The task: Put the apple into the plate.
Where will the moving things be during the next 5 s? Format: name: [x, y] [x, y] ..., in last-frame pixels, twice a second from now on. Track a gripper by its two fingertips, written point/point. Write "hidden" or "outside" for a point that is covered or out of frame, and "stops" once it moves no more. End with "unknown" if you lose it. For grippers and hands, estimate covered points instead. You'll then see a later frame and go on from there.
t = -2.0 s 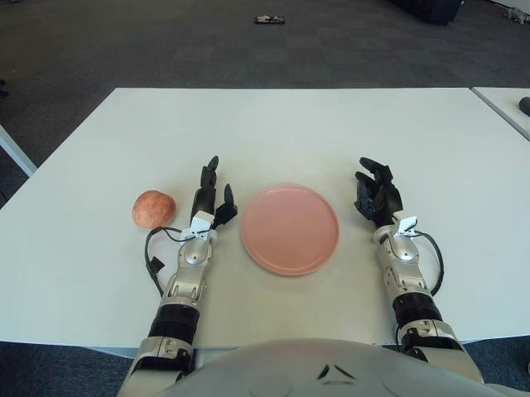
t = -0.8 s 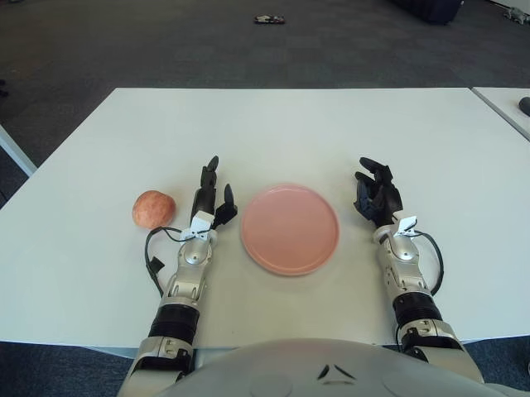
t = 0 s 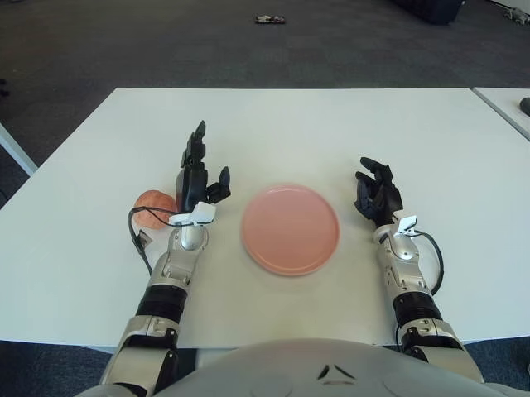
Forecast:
left gripper: [226, 167]/[203, 122] [227, 153]/[193, 77] [226, 151]/[191, 54] [213, 169]/[181, 67] [194, 179]/[169, 89] [175, 193]/[173, 114] [164, 198]/[177, 122] [161, 202]/[176, 131] [160, 207]/[177, 140] [160, 216]/[180, 153] [159, 219]/[180, 158]

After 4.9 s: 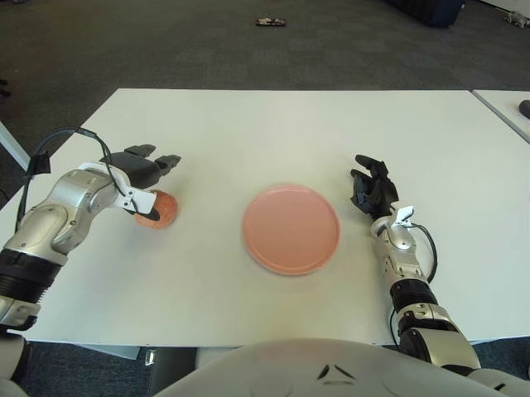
red apple: [155, 209] [155, 209] [155, 209] [155, 209] [157, 208] [157, 206] [153, 207] [148, 208] [143, 209] [131, 213] [121, 215]
left gripper: [159, 218]/[181, 157] [158, 222]/[179, 163] [159, 225]/[176, 168] [157, 230]/[176, 175] [164, 231]/[178, 179] [167, 232]/[181, 181] [165, 232]/[179, 182] [162, 232]/[177, 183] [161, 232]/[175, 185] [154, 232]/[163, 187] [149, 231]/[153, 188]

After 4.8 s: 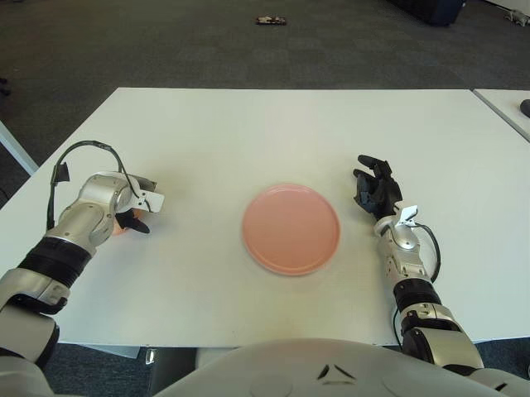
red apple: [122, 216] [120, 214] [123, 208] [133, 195] [144, 183] [150, 179] [150, 179] [150, 178] [152, 179] [157, 182] [170, 181]
left gripper: [149, 232]/[154, 188] [149, 230]/[152, 187] [153, 222]/[154, 186] [164, 208]/[160, 184] [175, 191]/[168, 175] [179, 181]/[171, 168] [179, 179]/[171, 167] [179, 178]/[171, 167] [177, 170]/[172, 160] [174, 155]/[172, 146] [161, 129]/[170, 122]

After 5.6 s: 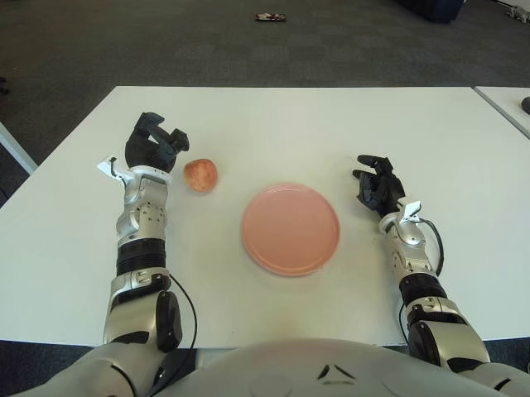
red apple: [200, 175] [196, 169] [191, 163] [186, 160] [186, 162] [187, 166] [179, 172] [171, 176] stops
left gripper: [149, 126]/[164, 119] [148, 127]/[162, 120] [147, 127]/[161, 120] [148, 123]/[160, 117] [154, 115]/[162, 108] [160, 110]/[160, 104] [159, 108]/[156, 102] [159, 110]/[154, 102] [167, 137]/[160, 113] [174, 163]/[166, 125] [177, 182]/[167, 133]

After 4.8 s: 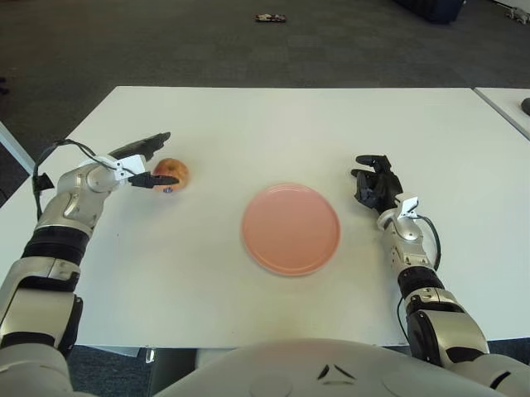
red apple: [171, 175] [171, 175] [171, 170] stops
left gripper: [179, 181]/[170, 133] [173, 184]/[162, 133] [171, 186]/[156, 136] [174, 182]/[156, 130] [178, 181]/[162, 126] [183, 184]/[171, 125] [183, 183]/[175, 125] [184, 182]/[178, 124] [180, 184]/[181, 130] [179, 188]/[184, 140] [174, 188]/[185, 140]

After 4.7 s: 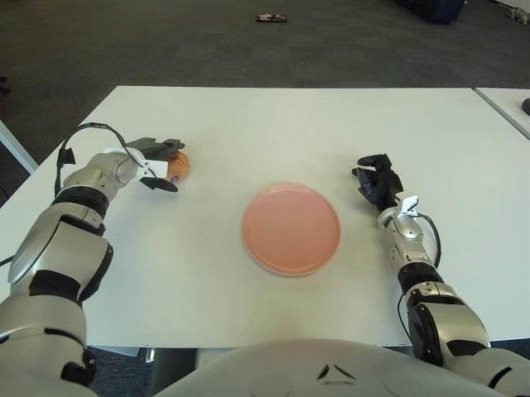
left gripper: [177, 190]/[185, 145] [172, 186]/[185, 136] [174, 184]/[195, 128] [166, 188]/[189, 131] [167, 189]/[188, 133] [168, 190]/[188, 135] [170, 190]/[188, 137] [172, 189]/[189, 139] [175, 188]/[190, 141] stops

